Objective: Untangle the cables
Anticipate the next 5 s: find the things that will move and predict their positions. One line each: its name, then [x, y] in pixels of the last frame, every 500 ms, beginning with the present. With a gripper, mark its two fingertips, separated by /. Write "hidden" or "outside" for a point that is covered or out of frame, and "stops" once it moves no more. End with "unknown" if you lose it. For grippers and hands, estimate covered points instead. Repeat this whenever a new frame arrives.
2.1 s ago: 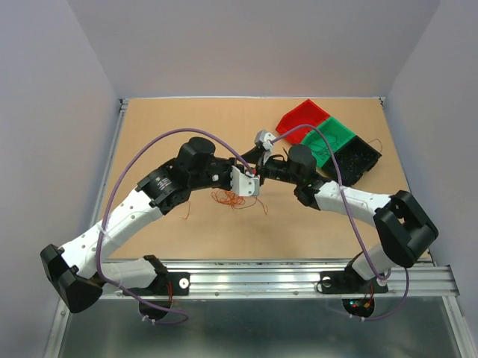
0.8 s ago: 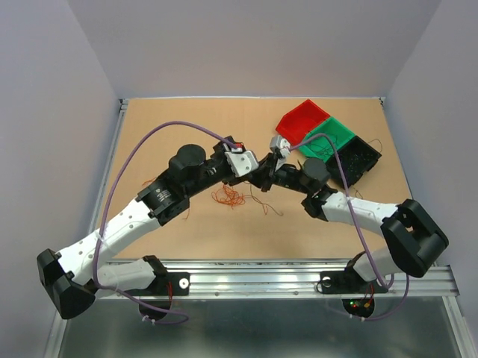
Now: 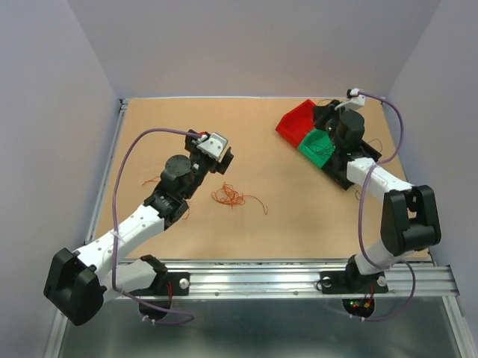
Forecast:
thin dark cable: [326, 119] [331, 129] [329, 135] [327, 140] stops
tangled orange cable bundle: [234, 197] [234, 197] [234, 197] [234, 197] [234, 197] [234, 197] [234, 197] [234, 198] [235, 198] [260, 133] [292, 89]
robot's left gripper: [207, 132]/[230, 146] [208, 133]/[230, 147] [208, 133]/[231, 147] [210, 134]/[231, 148] [209, 134]/[231, 149] [207, 135]/[230, 151] [149, 137]/[177, 147] [131, 159]/[158, 170] [129, 160]/[156, 171] [147, 159]/[171, 172] [150, 154]/[175, 168]
robot's right gripper: [314, 106]/[314, 106] [339, 111]/[339, 111] [338, 130]/[338, 130] [326, 138]/[326, 138] [330, 137]/[333, 139] [328, 120]/[343, 132] [252, 169]/[274, 165] [229, 207]/[245, 193] [225, 195]/[225, 195] [254, 112]/[254, 112] [291, 82]/[291, 82]

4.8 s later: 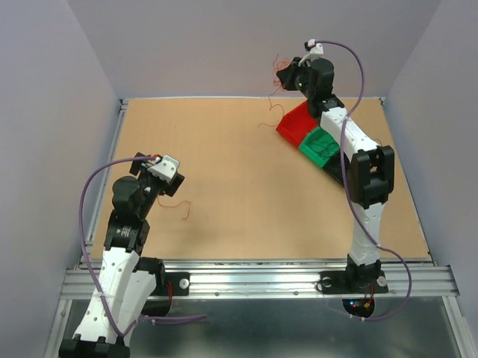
tangled orange cable bundle: [279, 84] [304, 87] [320, 77] [310, 94] [302, 113] [302, 128] stops
single orange cable: [167, 198] [167, 198] [167, 198] [167, 198] [167, 198] [167, 198] [167, 198] [167, 198] [167, 198] [179, 199] [216, 194]
robot's left gripper: [151, 156]/[175, 169] [152, 154]/[176, 168] [153, 153]/[177, 167] [156, 154]/[180, 169] [160, 158]/[182, 174] [158, 160]/[180, 174] [141, 158]/[167, 167] [144, 171]/[165, 186] [155, 176]/[172, 193] [163, 182]/[163, 182] [239, 159]/[239, 159]
robot's right gripper: [277, 73]/[277, 73] [307, 80]/[307, 80] [322, 69]/[322, 69] [311, 104]/[311, 104] [300, 110]/[300, 110] [297, 125]/[310, 131] [270, 121]/[293, 124] [232, 184]/[250, 174] [253, 188]/[270, 174] [255, 189]/[272, 175] [260, 178]/[281, 172]

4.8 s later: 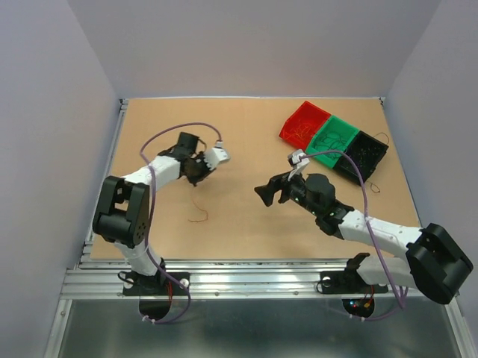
single orange cable: [196, 200] [246, 186] [256, 183] [256, 183] [256, 182] [261, 167] [273, 133] [288, 95] [292, 95] [295, 114] [300, 123]
robot's left gripper: [202, 179]/[202, 179] [251, 154]/[256, 162] [219, 134]/[235, 150] [207, 130]/[226, 142] [206, 129]/[225, 141] [206, 130]/[225, 142] [206, 130]/[225, 142] [211, 130]/[229, 144] [213, 132]/[231, 146] [215, 133]/[234, 148] [216, 134]/[234, 150]
robot's right gripper: [255, 186]/[274, 176] [270, 170]/[291, 167] [255, 174]/[277, 172] [249, 156]/[269, 165] [251, 156]/[266, 170] [262, 163]/[262, 163] [285, 116]/[285, 116] [294, 83]/[294, 83] [296, 86]/[296, 86] [307, 105]/[307, 105] [323, 115]/[323, 115]

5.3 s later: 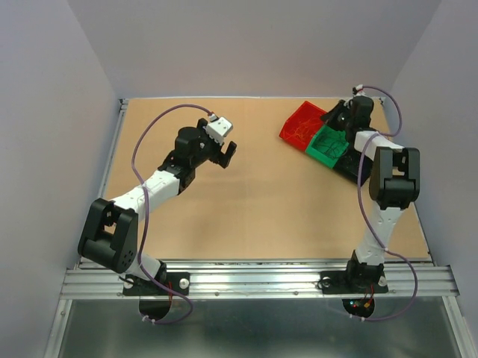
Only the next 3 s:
robot's left gripper: [216, 135]/[235, 150] [217, 136]/[236, 151] [218, 136]/[236, 152] [218, 137]/[237, 153] [210, 135]/[230, 150] [179, 123]/[206, 133] [177, 143]/[204, 162]
robot's right gripper: [320, 117]/[320, 117] [302, 107]/[302, 107] [308, 126]/[308, 126] [304, 126]/[311, 128] [306, 111]/[327, 118] [334, 123]/[360, 122] [346, 150]/[373, 146]

